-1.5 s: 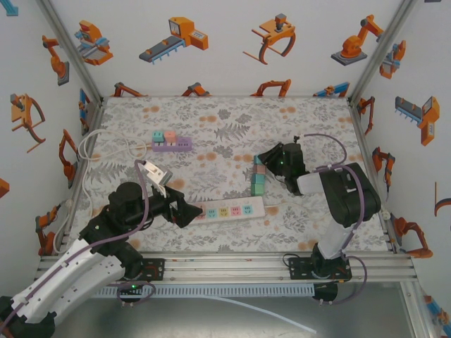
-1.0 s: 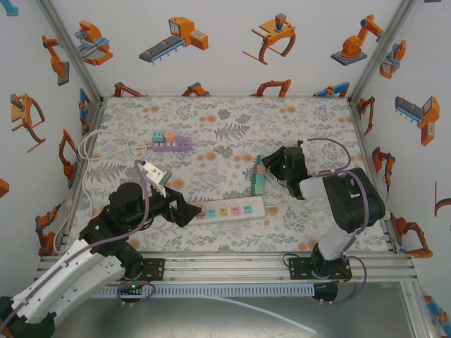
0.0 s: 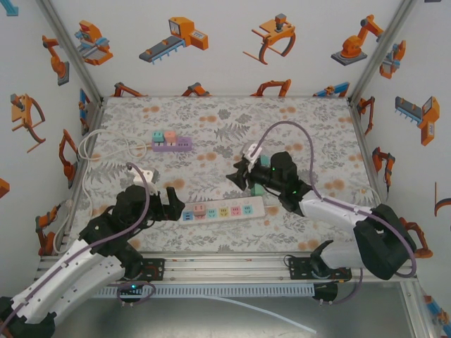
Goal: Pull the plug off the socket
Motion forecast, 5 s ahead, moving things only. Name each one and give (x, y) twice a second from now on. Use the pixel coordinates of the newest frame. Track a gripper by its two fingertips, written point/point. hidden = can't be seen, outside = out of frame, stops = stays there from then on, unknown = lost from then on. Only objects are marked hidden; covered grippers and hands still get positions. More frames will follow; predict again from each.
dusty pink plug: (199, 210) (199, 210) (199, 210) (199, 210) (199, 210) (199, 209) (195, 204) (197, 190) (214, 174) (242, 158) (264, 148)
robot's left gripper: (157, 190)/(180, 193) (150, 198)/(175, 195) (156, 203)/(180, 200) (161, 208)/(184, 205) (164, 209)/(185, 206) (165, 209)/(186, 206) (165, 209)/(185, 205) (162, 207)/(184, 204) (172, 195)/(193, 197) (176, 188)/(195, 195) (176, 189)/(195, 196)
robot's right gripper: (226, 168)/(232, 159) (201, 203)/(200, 189) (196, 213)/(194, 201) (195, 212)/(193, 203) (194, 211)/(193, 203) (193, 210)/(193, 202) (191, 204)/(190, 196) (191, 192)/(192, 184) (207, 159)/(212, 154) (256, 134)/(261, 137) (275, 139)/(278, 145)

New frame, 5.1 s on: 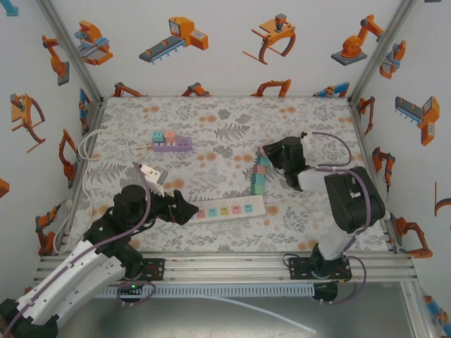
salmon plug: (170, 137) (170, 137) (170, 137) (170, 137) (170, 137) (170, 137) (176, 149) (181, 162) (183, 168) stops
teal plug: (158, 137) (158, 137) (158, 137) (158, 137) (158, 137) (158, 137) (163, 149) (169, 161) (171, 165) stops
purple power strip: (172, 144) (172, 144) (172, 144) (172, 144) (172, 144) (172, 144) (177, 156) (182, 170) (184, 175) stops
robot's left gripper: (176, 189)/(194, 197) (175, 190)/(194, 198) (173, 191)/(192, 198) (156, 164)/(179, 163) (133, 129)/(153, 119) (140, 127)/(153, 118) (154, 144)/(166, 134) (157, 167)/(169, 155) (149, 158)/(165, 145) (144, 145)/(164, 140) (138, 153)/(157, 147)
robot's right gripper: (275, 141)/(278, 147) (274, 141)/(277, 147) (274, 142)/(278, 149) (282, 141)/(288, 149) (283, 139)/(292, 145) (290, 143)/(299, 149) (290, 144)/(299, 150) (290, 145)/(298, 151) (259, 143)/(269, 141) (200, 155)/(205, 145) (180, 161)/(185, 152)

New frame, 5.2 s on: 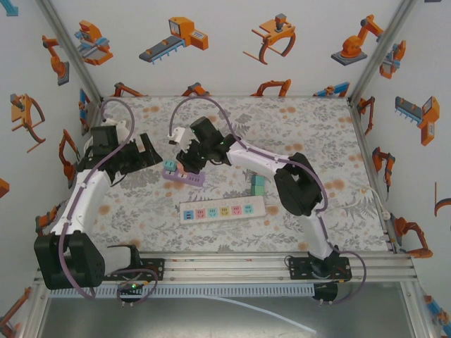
salmon plug: (183, 168) (182, 167) (182, 167) (182, 167) (182, 166) (181, 163) (179, 159) (189, 147) (211, 150) (235, 169) (238, 184)
robot's left gripper: (137, 154)/(156, 148) (138, 164)/(155, 155) (147, 173)/(161, 165) (149, 173)/(163, 165) (150, 170)/(163, 163) (151, 169)/(164, 163) (151, 167)/(165, 160) (150, 168)/(165, 161) (154, 151)/(171, 147) (174, 148)/(189, 162) (182, 153)/(195, 175)
robot's right gripper: (178, 164)/(182, 154) (174, 165)/(176, 159) (173, 166)/(176, 160) (173, 166)/(176, 160) (173, 163)/(176, 158) (173, 165)/(175, 158) (168, 157)/(171, 150) (177, 140)/(183, 135) (216, 131)/(223, 131) (240, 154)/(246, 156) (242, 171)/(248, 174)

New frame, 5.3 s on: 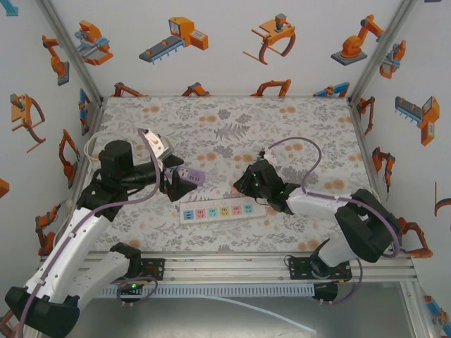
robot's left gripper: (185, 154)/(197, 177) (185, 155)/(197, 178) (181, 153)/(196, 175) (171, 150)/(190, 167) (141, 152)/(165, 150) (128, 165)/(146, 152) (128, 168)/(146, 154) (130, 170)/(146, 155) (132, 175)/(147, 160) (132, 176)/(146, 163) (141, 180)/(154, 168)
robot's right gripper: (240, 175)/(246, 177) (241, 178)/(249, 181) (247, 176)/(256, 180) (239, 155)/(249, 154) (200, 145)/(208, 137) (172, 150)/(179, 139) (159, 152)/(165, 142) (154, 157)/(161, 145) (156, 170)/(162, 156) (157, 163)/(161, 156) (157, 163)/(160, 157)

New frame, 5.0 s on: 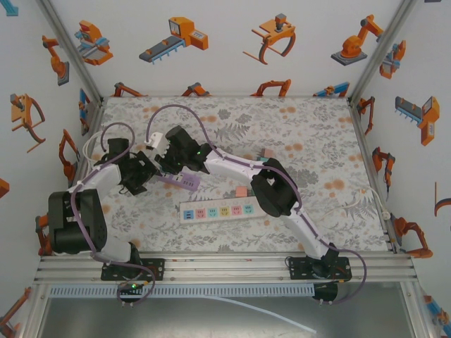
teal plug: (164, 167) (163, 168) (159, 158) (171, 152) (198, 159) (225, 165) (236, 171) (237, 177) (238, 182) stops
robot's left gripper: (141, 179)/(154, 168) (144, 179)/(154, 168) (145, 178)/(155, 168) (141, 167)/(151, 157) (156, 146)/(167, 145) (186, 170)/(192, 193) (190, 176)/(196, 205) (190, 176)/(197, 203) (190, 175)/(197, 202) (185, 170)/(196, 196) (150, 165)/(175, 174)
robot's right gripper: (157, 163)/(160, 157) (156, 164)/(159, 158) (152, 156)/(156, 150) (164, 145)/(169, 140) (212, 135)/(219, 133) (244, 152)/(250, 154) (242, 161)/(248, 164) (242, 168)/(248, 171) (244, 170)/(252, 175) (255, 159)/(265, 164) (304, 151)/(326, 159)

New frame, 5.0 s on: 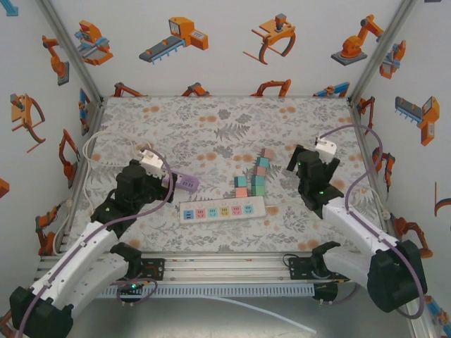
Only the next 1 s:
robot's left gripper: (151, 165)/(176, 174) (117, 177)/(143, 173) (123, 162)/(147, 159)
robot's right gripper: (304, 150)/(325, 159) (317, 161)/(341, 168) (309, 160)/(333, 165)

